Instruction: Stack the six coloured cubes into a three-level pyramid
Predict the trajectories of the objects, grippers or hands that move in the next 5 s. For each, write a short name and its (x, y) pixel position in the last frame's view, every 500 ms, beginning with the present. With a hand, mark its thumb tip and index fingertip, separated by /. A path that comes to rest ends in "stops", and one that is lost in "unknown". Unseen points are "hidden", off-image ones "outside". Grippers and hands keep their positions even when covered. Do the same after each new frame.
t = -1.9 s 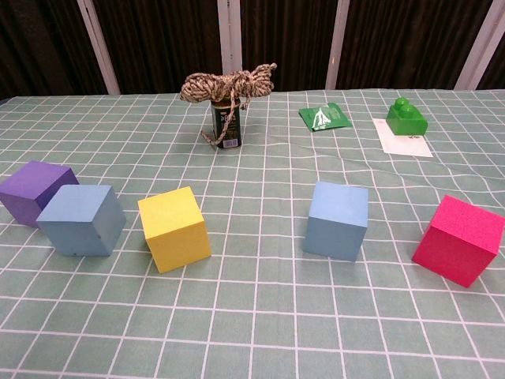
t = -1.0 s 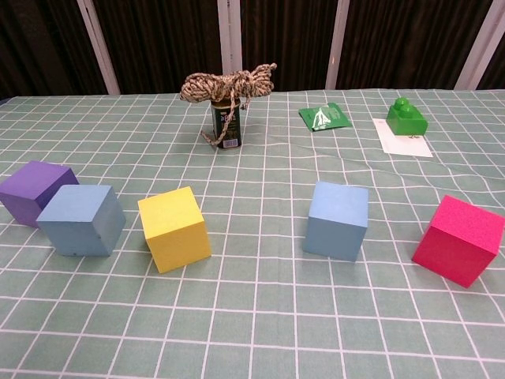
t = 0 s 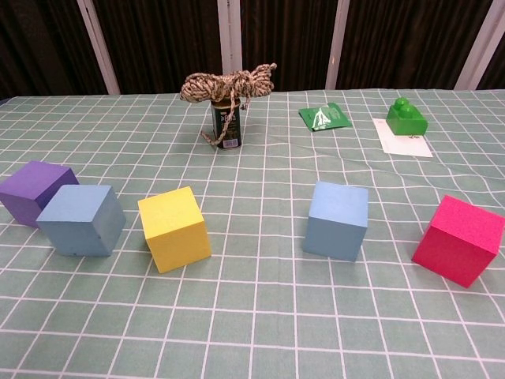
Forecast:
yellow cube: (174, 229) (174, 229) (174, 229) (174, 229) (174, 229) (179, 222) (181, 220) (200, 193) (210, 175) (232, 173) (236, 183)
left robot hand: outside outside (19, 193)/(60, 99) (105, 226)/(148, 131) (150, 246)/(180, 156) (159, 242)/(185, 155) (165, 238)/(187, 155) (183, 209)/(213, 128) (192, 188)/(225, 116) (215, 182)/(246, 120) (217, 192)/(254, 131)

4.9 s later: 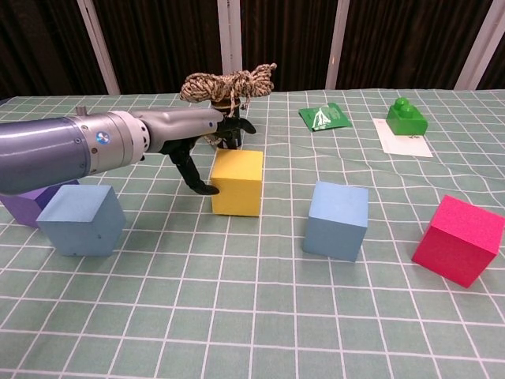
light blue cube: (83, 220) (83, 220) (83, 220) (83, 220) (83, 220) (83, 220) (93, 214) (117, 191) (142, 177) (161, 175) (170, 180)
left robot hand: (218, 191)/(255, 132) (212, 193)/(249, 127) (185, 191)/(223, 116) (137, 192)/(179, 109) (79, 217)/(128, 135) (76, 230)/(125, 150) (93, 225)/(137, 152) (121, 200)/(157, 132) (148, 184)/(178, 119) (168, 180)/(195, 120) (177, 185)/(205, 126)

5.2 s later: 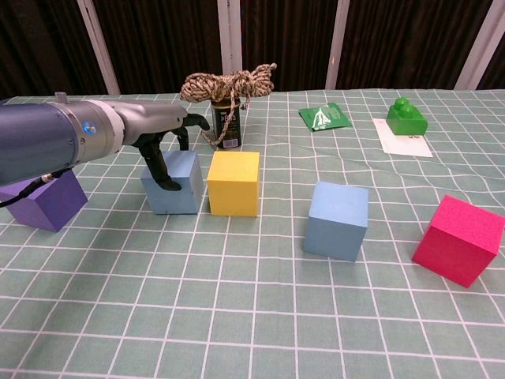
light blue cube: (173, 182) (178, 182) (182, 180) (181, 180) (180, 178) (185, 180) (192, 180) stops
left robot hand: (180, 188)/(208, 129) (187, 189)/(215, 130) (193, 189)/(221, 129) (192, 188)/(219, 127) (191, 186)/(217, 125) (195, 187)/(222, 126) (202, 188)/(226, 126) (205, 189)/(227, 128) (203, 190)/(226, 129) (202, 194)/(226, 132) (197, 197)/(224, 128)

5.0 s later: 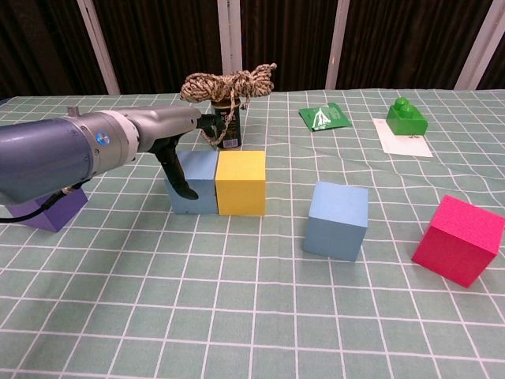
yellow cube: (241, 183) (241, 183) (241, 183) (241, 183) (241, 183) (249, 183) (253, 183) stops
light blue cube: (193, 182) (193, 182) (193, 182) (193, 182) (193, 182) (201, 182) (205, 181) stops
left robot hand: (197, 197)/(224, 128) (176, 195)/(207, 123) (139, 194)/(171, 121) (138, 211)/(173, 138) (152, 220)/(186, 148) (165, 222)/(198, 150) (169, 224)/(202, 151) (168, 223)/(202, 150) (162, 206)/(196, 129) (165, 211)/(200, 132) (169, 213)/(203, 133)

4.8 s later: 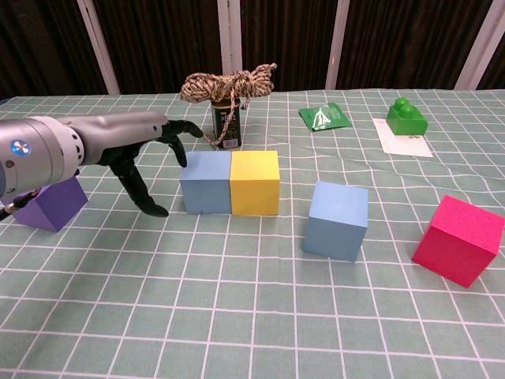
light blue cube: (336, 221) (336, 221) (336, 221) (336, 221) (336, 221) (336, 221) (336, 221) (336, 221) (336, 219) (339, 204) (345, 178)
left robot hand: (167, 215)/(202, 136) (171, 210)/(205, 130) (109, 180)/(135, 87) outside outside outside outside outside outside outside outside
right robot hand: outside outside outside outside (443, 189)/(409, 87) (394, 206)/(364, 108) (342, 225)/(321, 136) (337, 233)/(322, 148) (333, 234)/(320, 150) (339, 216)/(321, 135) (349, 189)/(317, 114)

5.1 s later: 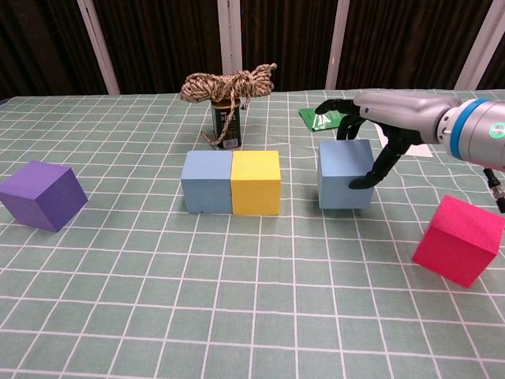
light blue cube: (346, 174) (337, 178) (324, 178) (316, 180) (310, 182) (304, 184) (305, 183) (303, 183) stops
right robot hand: (350, 186)/(316, 112) (341, 186)/(305, 120) (327, 186)/(295, 121) (318, 187)/(286, 123) (313, 189)/(282, 124) (307, 192)/(275, 127) (308, 191)/(277, 127) (305, 191)/(275, 127) stops

